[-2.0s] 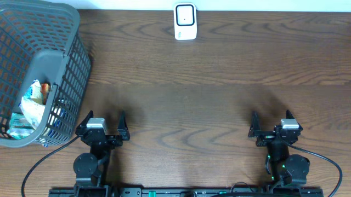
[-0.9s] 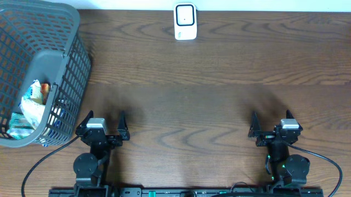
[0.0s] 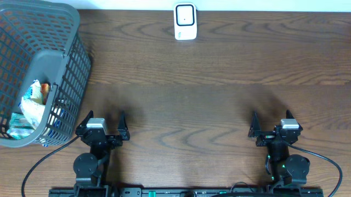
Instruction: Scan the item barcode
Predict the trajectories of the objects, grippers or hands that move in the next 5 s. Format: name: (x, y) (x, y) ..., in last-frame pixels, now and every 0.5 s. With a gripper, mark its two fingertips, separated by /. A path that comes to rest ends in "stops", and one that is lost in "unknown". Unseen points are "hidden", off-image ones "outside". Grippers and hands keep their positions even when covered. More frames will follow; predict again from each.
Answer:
white snack bag with blue edges: (36, 107) (36, 107) (36, 107) (36, 107) (36, 107) (36, 107) (36, 107) (36, 107) (31, 96) (21, 76) (12, 57)
robot's left gripper: (93, 112)/(122, 112) (93, 112)/(122, 112) (101, 101)/(132, 113) (87, 77)/(124, 88) (51, 41)/(91, 39) outside/(22, 54) (9, 107)/(30, 83) (28, 114)/(49, 93) (33, 124)/(55, 107) (41, 116)/(43, 115) outside

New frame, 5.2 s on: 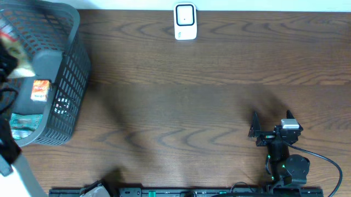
white snack bag with blue edges: (8, 49) (99, 28) (164, 42) (185, 58) (195, 65) (199, 68) stops
robot's left gripper: outside (111, 23)/(112, 23) (172, 48)/(173, 48) (184, 66)/(196, 62) (174, 44)/(185, 40) (134, 32)/(146, 28) (21, 70)/(44, 52) outside/(16, 79) (22, 97)/(41, 83) (29, 91)/(48, 81) (46, 86)/(51, 84)

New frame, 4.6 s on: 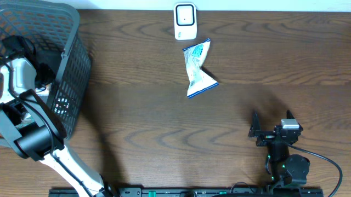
white snack bag with blue edges: (199, 68) (199, 68) (199, 68) (199, 68) (199, 68) (199, 68) (199, 68) (199, 68) (201, 71) (205, 75) (208, 79)
small orange tissue pack: (42, 86) (43, 84) hidden (111, 24) hidden (174, 65) (172, 67) (171, 70) stops
robot's left gripper: (31, 90)/(50, 81) (47, 86)/(51, 84) (19, 62)/(23, 58) (72, 24)/(75, 21) (152, 36)/(157, 35) (168, 63)/(176, 63) (164, 60)/(181, 59) (171, 47)/(177, 46) (192, 58)/(197, 58) (208, 73)/(212, 73) (209, 61)/(213, 61)

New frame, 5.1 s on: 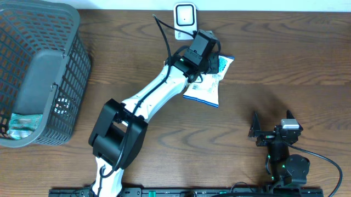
white snack bag with blue edges: (208, 79) (207, 75) (194, 65) (194, 64) (195, 64) (195, 64) (194, 62) (194, 63) stops
robot's left gripper: (210, 61)/(214, 61) (207, 71)/(211, 71) (191, 59)/(195, 58) (200, 45)/(204, 44) (203, 68)/(207, 68) (213, 77)/(217, 77) (198, 54)/(206, 54) (188, 60)/(200, 60) (208, 72)/(220, 74) (202, 58)/(214, 60) (179, 47)/(191, 48)

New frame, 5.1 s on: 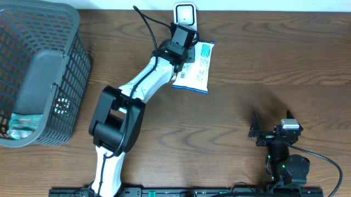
white snack bag with blue edges: (195, 66) (195, 66) (214, 74) (217, 75) stops
robot's left gripper: (177, 49)/(189, 49) (181, 60)/(192, 61) (200, 71)/(212, 72) (201, 70)/(213, 72) (166, 34)/(184, 35) (58, 50)/(85, 36) (3, 95)/(24, 67) (7, 119)/(22, 92) (14, 129)/(26, 105) (12, 137)/(22, 113) (16, 139)/(27, 115)

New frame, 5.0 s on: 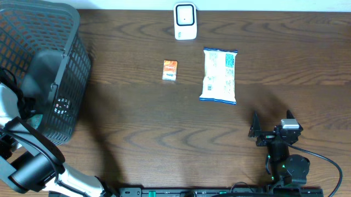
small teal and white tissue pack: hidden hidden hidden hidden hidden (55, 33) (147, 44) (186, 66) (187, 67) (188, 72) (194, 76)
robot's left gripper: (16, 139)/(27, 115) (21, 137)/(29, 122) (26, 130)/(26, 129) (12, 114)/(12, 113) (14, 63)/(15, 62) (48, 37)/(50, 36) (152, 47)/(154, 46) (185, 66)/(187, 66) (185, 65)/(186, 65) (181, 69)/(190, 69) (171, 54)/(185, 54)

